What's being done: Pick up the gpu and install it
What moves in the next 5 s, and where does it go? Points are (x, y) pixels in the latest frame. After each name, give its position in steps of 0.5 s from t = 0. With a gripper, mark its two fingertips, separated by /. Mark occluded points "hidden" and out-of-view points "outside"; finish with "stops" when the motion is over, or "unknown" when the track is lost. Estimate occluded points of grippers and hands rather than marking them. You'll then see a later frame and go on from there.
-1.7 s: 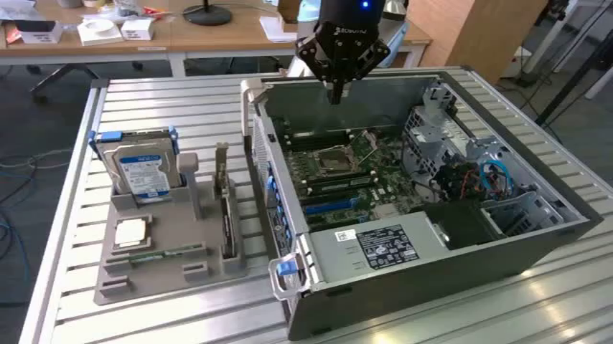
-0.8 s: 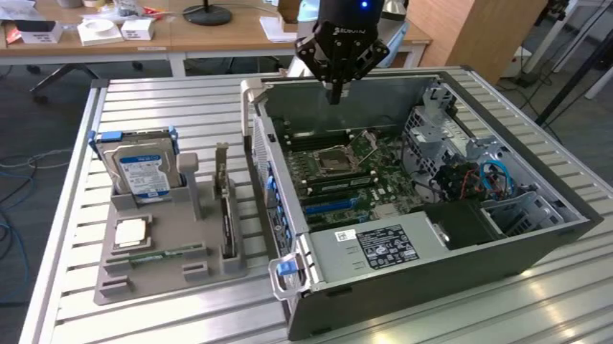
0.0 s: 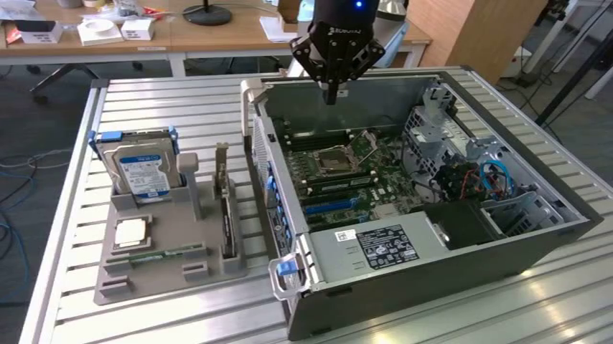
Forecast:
gripper: (328, 102)/(328, 102) (325, 102)/(324, 102) (321, 102)/(321, 102) (318, 102)/(318, 102) (315, 103)/(315, 103) (311, 103)/(311, 103) (307, 103)/(307, 103) (304, 103)/(303, 103) (300, 104)/(300, 104) (296, 104)/(296, 104) (293, 104)/(293, 104)

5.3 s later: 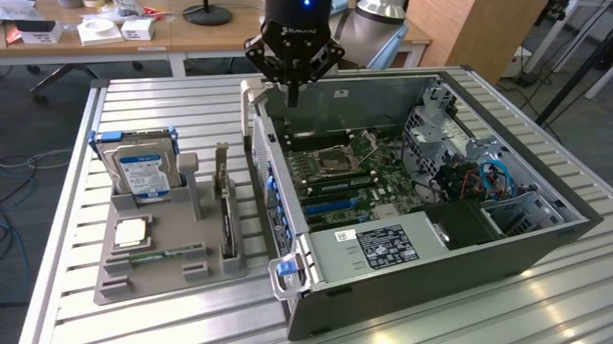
gripper: (291, 104)/(291, 104) (287, 104)/(286, 104) (282, 105)/(282, 105) (278, 105)/(278, 105) (272, 105)/(272, 105) (267, 106)/(267, 106) (261, 106)/(260, 106) (254, 107)/(253, 107) (247, 107)/(247, 107) (241, 108)/(241, 108) (235, 108)/(235, 108)

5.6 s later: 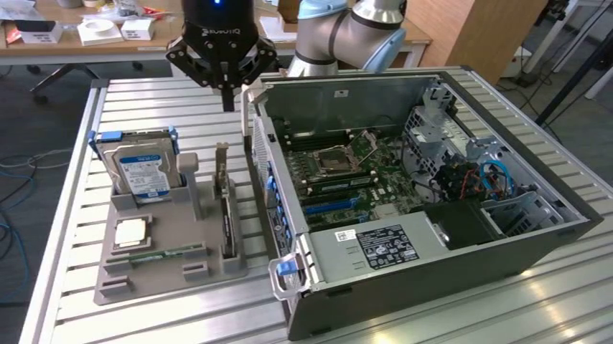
gripper: (229, 109)/(229, 109) (224, 109)/(224, 109) (220, 110)/(220, 110) (218, 110)/(218, 110) (218, 110)/(218, 110) (218, 110)/(218, 110) (218, 112)/(218, 112) (218, 114)/(218, 114) (218, 116)/(218, 116) (219, 118)/(218, 118) (219, 121)/(218, 121)

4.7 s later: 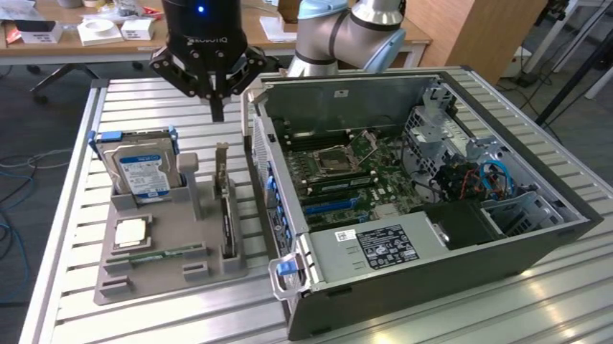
gripper: (218, 119)/(218, 119) (218, 122)/(218, 122) (218, 125)/(218, 125) (218, 128)/(218, 128) (218, 131)/(218, 131) (218, 133)/(218, 133) (218, 136)/(217, 136) stops

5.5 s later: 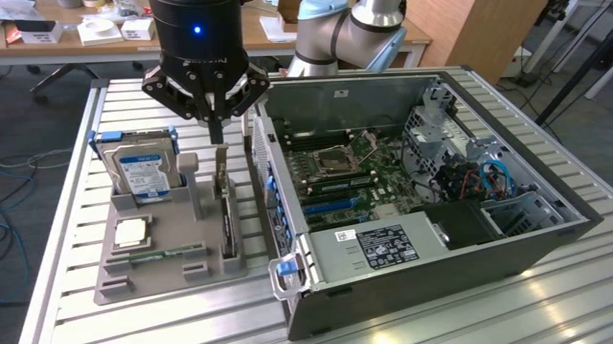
gripper: (218, 141)/(217, 141) (218, 141)/(217, 141) (225, 140)/(209, 141) (232, 139)/(203, 141) (233, 141)/(202, 143) (234, 145)/(203, 148) (234, 151)/(205, 153) (235, 156)/(205, 158) (235, 161)/(206, 163) (235, 164)/(207, 167) (236, 168)/(207, 171)

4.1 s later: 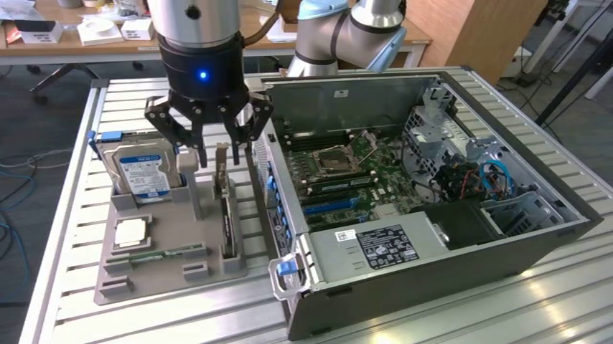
gripper: (235, 161)/(206, 164) (235, 165)/(207, 168) (236, 169)/(208, 172) (236, 173)/(208, 175) (236, 176)/(209, 179) (237, 179)/(209, 182) (237, 183)/(210, 186) (237, 186)/(210, 189) (237, 190)/(211, 193) (238, 193)/(212, 196) (238, 197)/(212, 200)

